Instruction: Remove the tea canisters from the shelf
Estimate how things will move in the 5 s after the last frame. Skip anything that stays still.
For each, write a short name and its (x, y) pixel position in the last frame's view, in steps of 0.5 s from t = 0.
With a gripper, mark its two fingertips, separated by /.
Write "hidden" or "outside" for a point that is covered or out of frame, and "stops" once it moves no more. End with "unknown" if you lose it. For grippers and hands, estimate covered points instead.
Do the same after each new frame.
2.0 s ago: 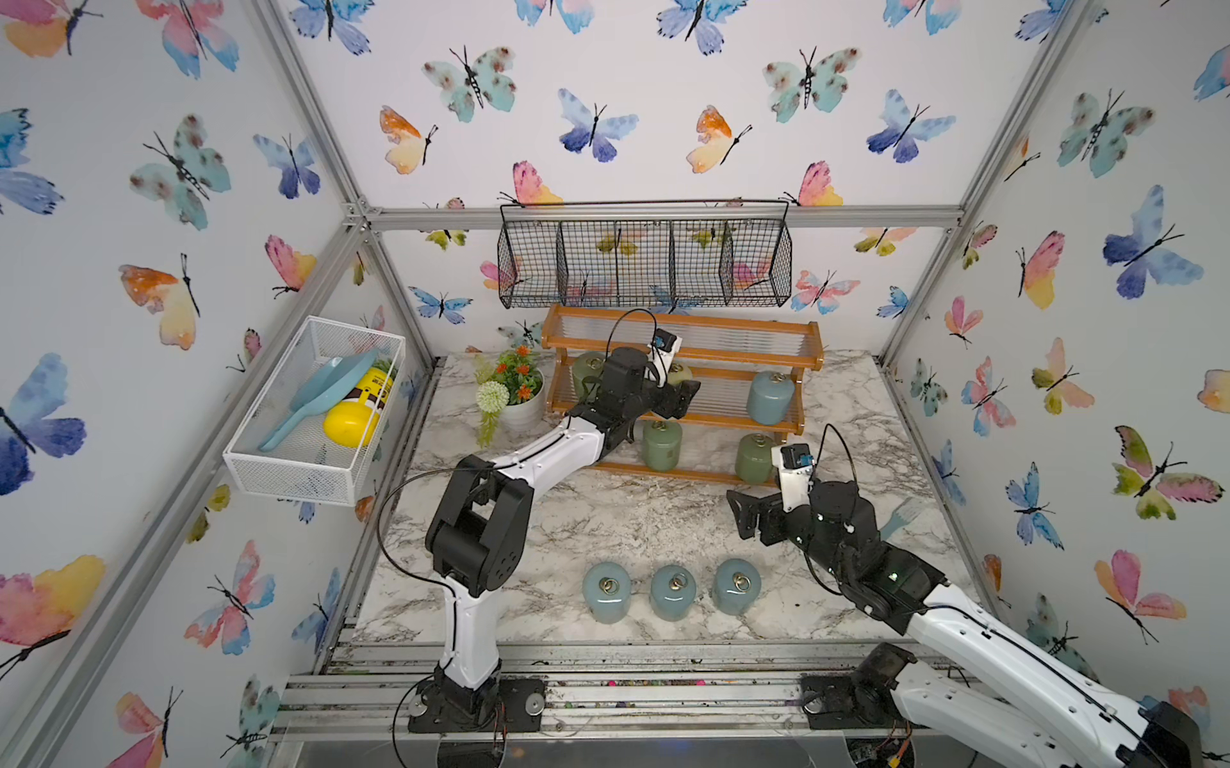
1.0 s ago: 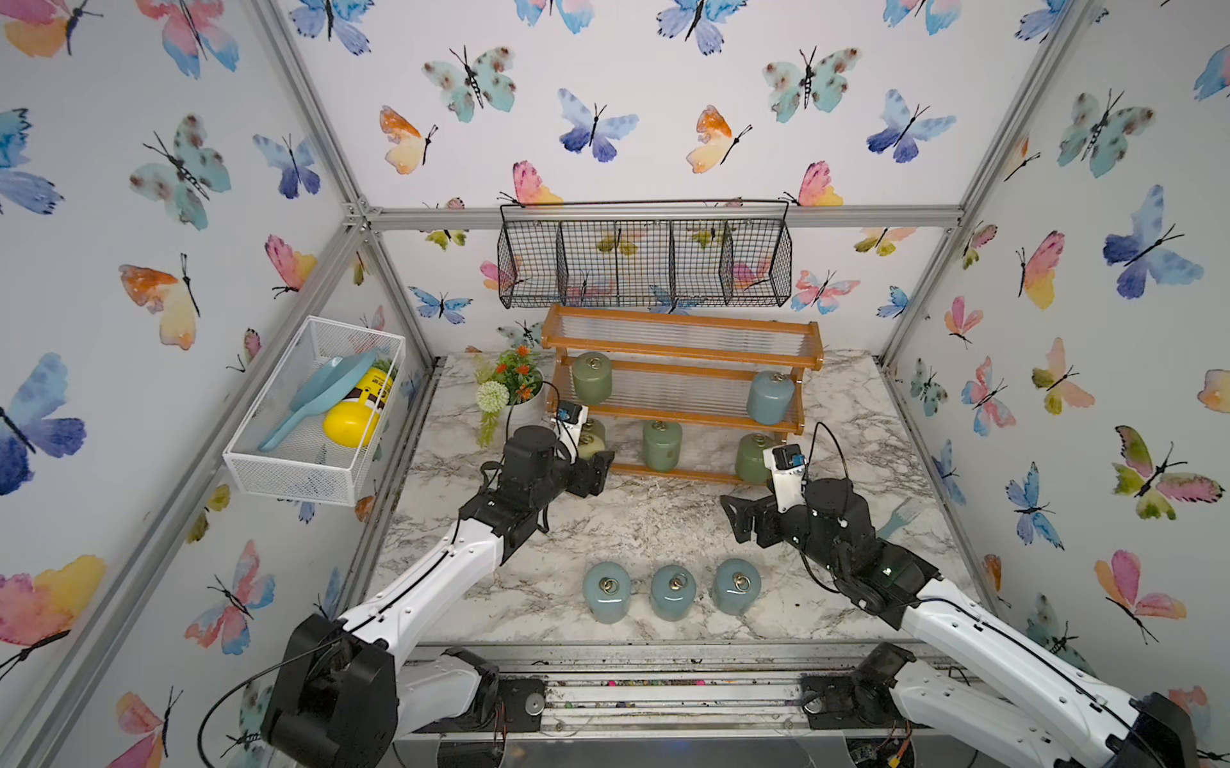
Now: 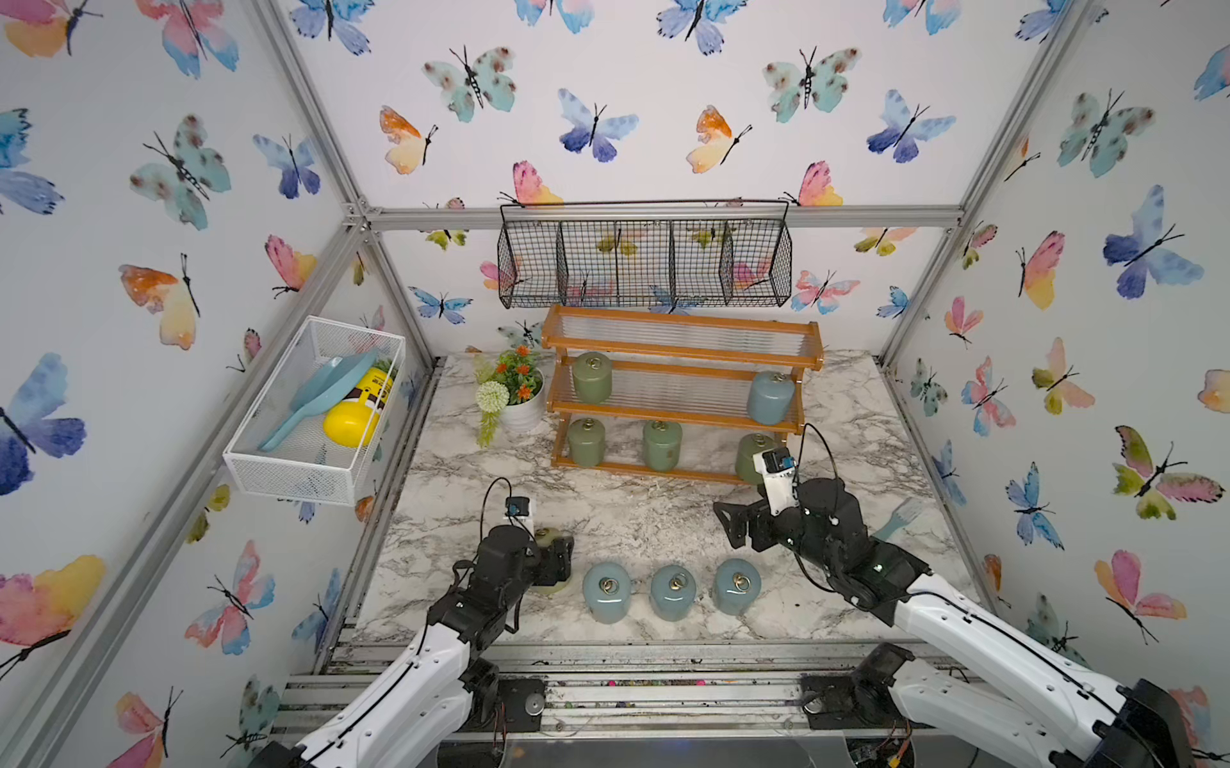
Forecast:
yellow-green tea canister: (548, 555) (555, 563) (557, 565) (558, 567) (559, 568) (559, 568) (558, 568) (553, 569) (553, 570) (549, 582) (546, 589)
robot's left gripper: (532, 541)/(572, 540) (539, 542)/(579, 543) (534, 540)/(579, 539) (536, 542)/(582, 542) (535, 546)/(582, 545) (533, 536)/(582, 535) (549, 503)/(593, 506) (571, 524)/(600, 528) (568, 533)/(595, 537) (558, 546)/(584, 547) (552, 547)/(587, 548)

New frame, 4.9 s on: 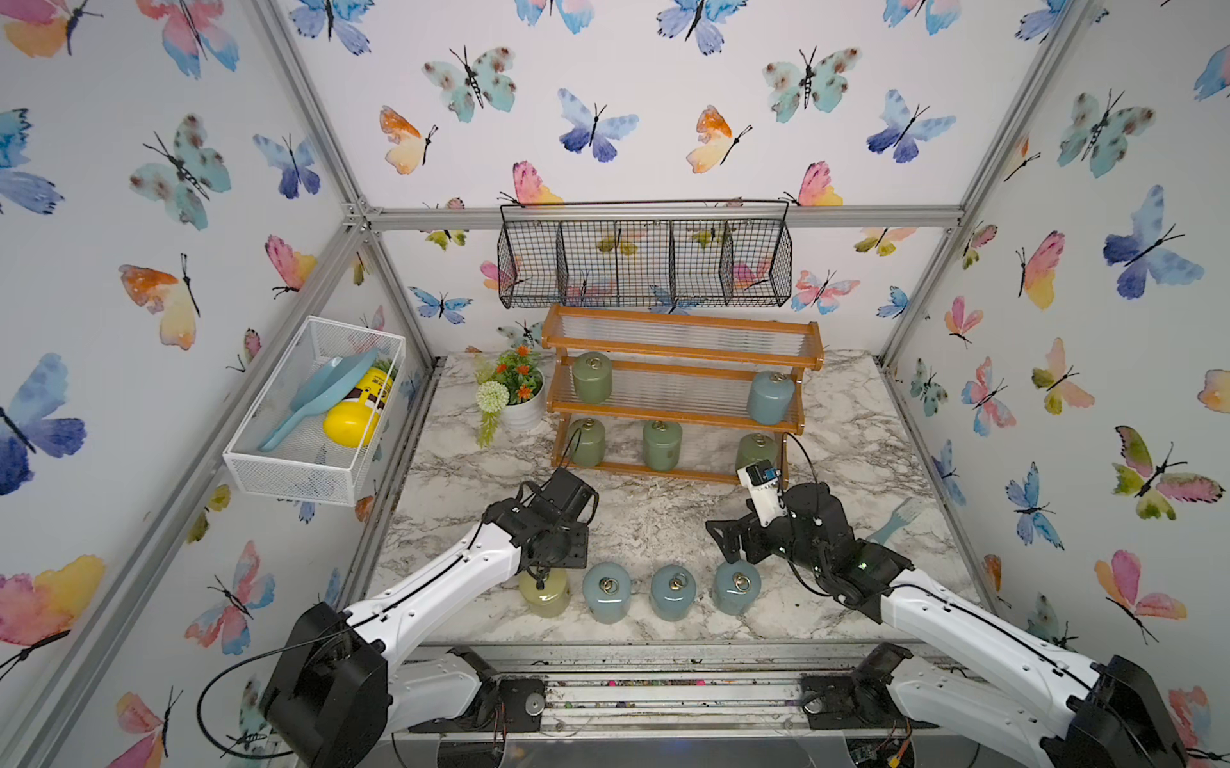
blue tea canister: (771, 397) (771, 397) (771, 397) (771, 397) (770, 397) (769, 397) (769, 396) (771, 402) (776, 427) (785, 489) (781, 528)
robot's left gripper: (554, 551)/(584, 552) (553, 496)/(599, 498) (544, 477)/(597, 483) (544, 478)/(596, 485) (538, 480)/(591, 487) (537, 480)/(590, 487) (534, 484)/(587, 490) (532, 485)/(586, 490) (531, 488)/(584, 494) (536, 489)/(588, 497) (539, 494)/(590, 503)
robot's right gripper: (707, 523)/(745, 502) (725, 483)/(768, 465) (758, 430)/(807, 419) (756, 399)/(805, 387) (750, 384)/(797, 373) (745, 385)/(790, 372) (747, 381)/(784, 370) (748, 388)/(785, 376) (755, 412)/(792, 399) (765, 476)/(801, 466) (761, 510)/(797, 505)

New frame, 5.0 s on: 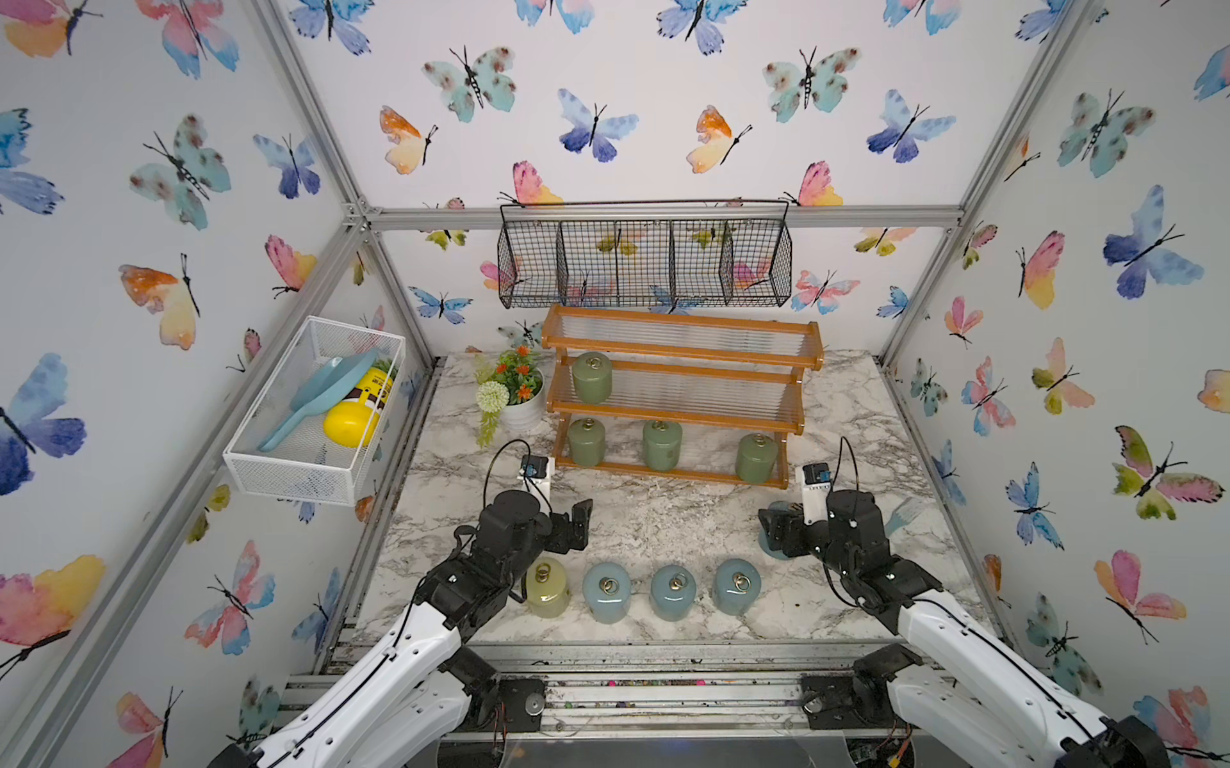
blue tea canister: (780, 530) (781, 543) (781, 554) (780, 562) (778, 567) (781, 570) (787, 574) stops
robot's right gripper: (760, 511)/(796, 506) (761, 516)/(799, 519) (765, 530)/(805, 537) (765, 531)/(805, 539) (760, 535)/(803, 544) (766, 538)/(809, 550) (774, 551)/(817, 567) stops

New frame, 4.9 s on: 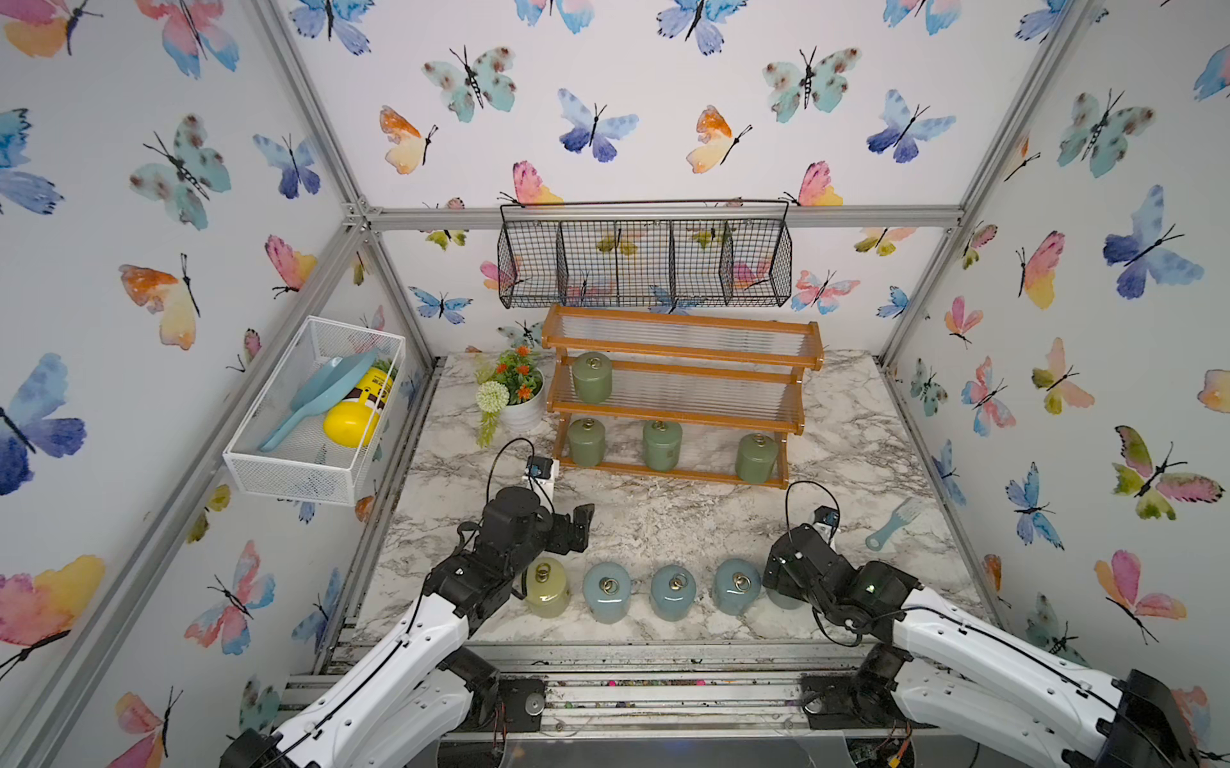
green tea canister: (592, 376) (592, 376) (592, 376) (592, 376) (592, 376) (594, 376) (594, 376) (594, 379) (604, 398) (625, 454) (645, 496)
robot's left gripper: (542, 497)/(592, 507) (541, 483)/(590, 492) (560, 415)/(608, 427) (566, 385)/(612, 394) (569, 377)/(614, 385) (571, 364)/(616, 373) (577, 361)/(614, 369) (583, 362)/(618, 371) (592, 378)/(626, 390) (622, 433)/(654, 450) (640, 473)/(671, 494)
robot's right gripper: (768, 558)/(814, 573) (769, 520)/(821, 536) (756, 477)/(807, 485) (740, 467)/(789, 468) (740, 465)/(788, 466) (739, 466)/(787, 467) (739, 469)/(787, 471) (739, 473)/(786, 474) stops

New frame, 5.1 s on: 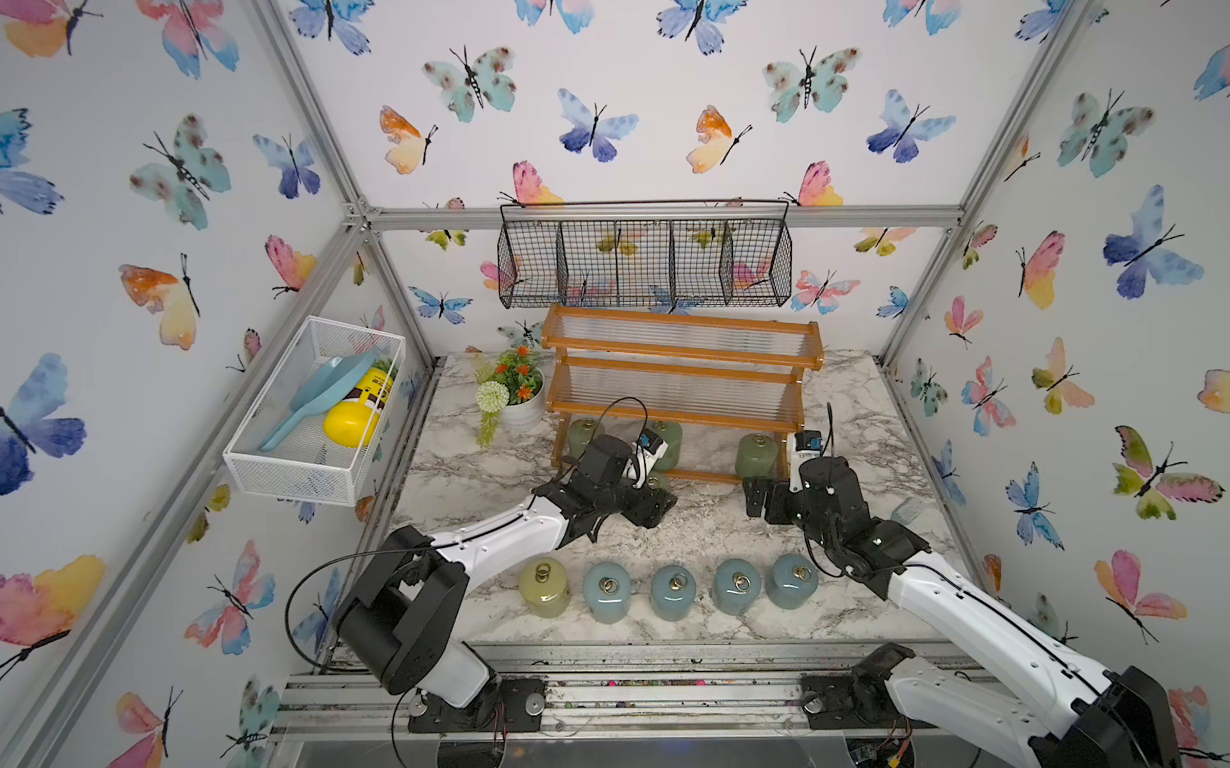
green tea canister: (648, 501) (658, 513) (664, 519) stops
robot's left gripper: (645, 478)/(675, 499) (658, 497)/(687, 518) (662, 502)/(691, 522) (663, 500)/(694, 522) (661, 508)/(693, 531) (659, 499)/(693, 523) (644, 464)/(685, 491) (562, 452)/(611, 467) (547, 472)/(596, 483) (543, 483)/(592, 493) (543, 484)/(592, 494)
robot's right gripper: (746, 478)/(793, 480) (749, 480)/(796, 482) (749, 482)/(796, 484) (749, 482)/(796, 484) (749, 484)/(796, 486) (749, 485)/(796, 487) (746, 488)/(794, 489) (749, 466)/(795, 467) (736, 443)/(780, 440) stops

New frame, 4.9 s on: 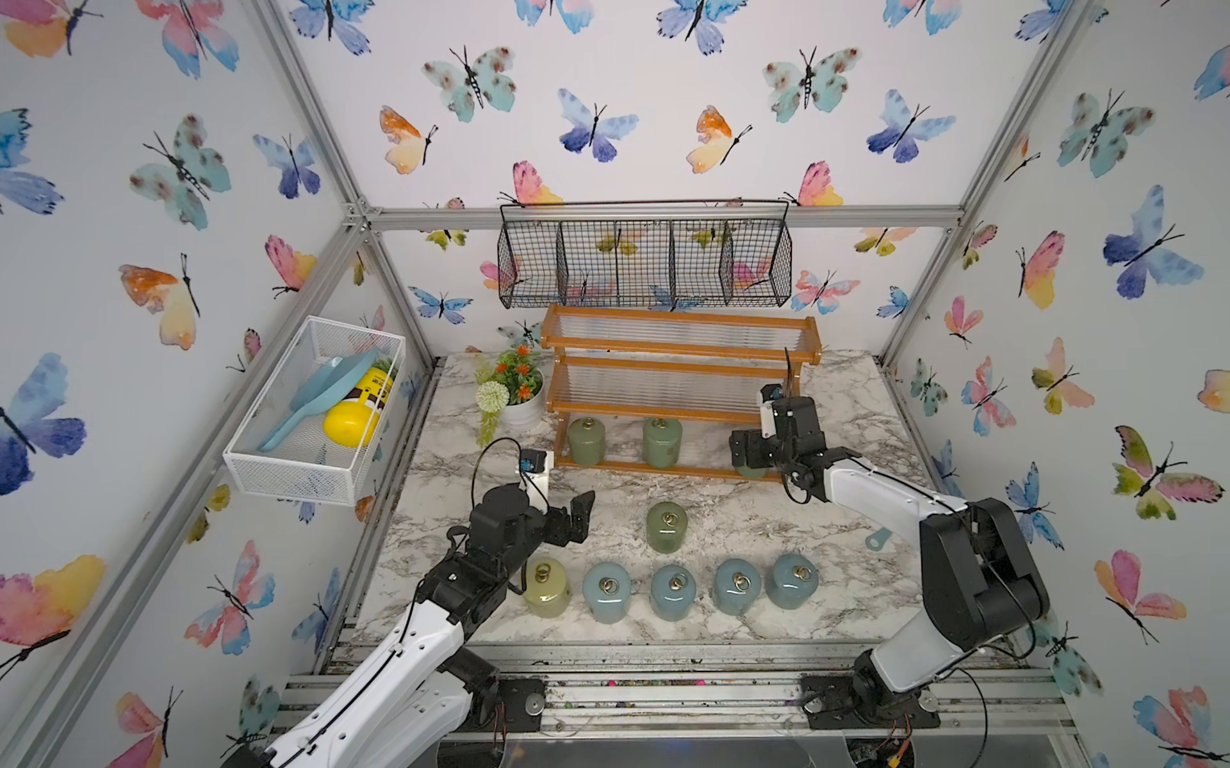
green tea canister: (753, 455) (755, 455) (754, 453) (753, 452) (752, 451) (751, 454) (745, 478) (731, 506) (726, 516) stops
robot's right gripper: (733, 435)/(777, 432) (737, 438)/(781, 436) (738, 444)/(782, 443) (732, 449)/(775, 446) (729, 442)/(771, 439) (732, 444)/(767, 441) (724, 465)/(758, 458) (705, 507)/(738, 497) stops

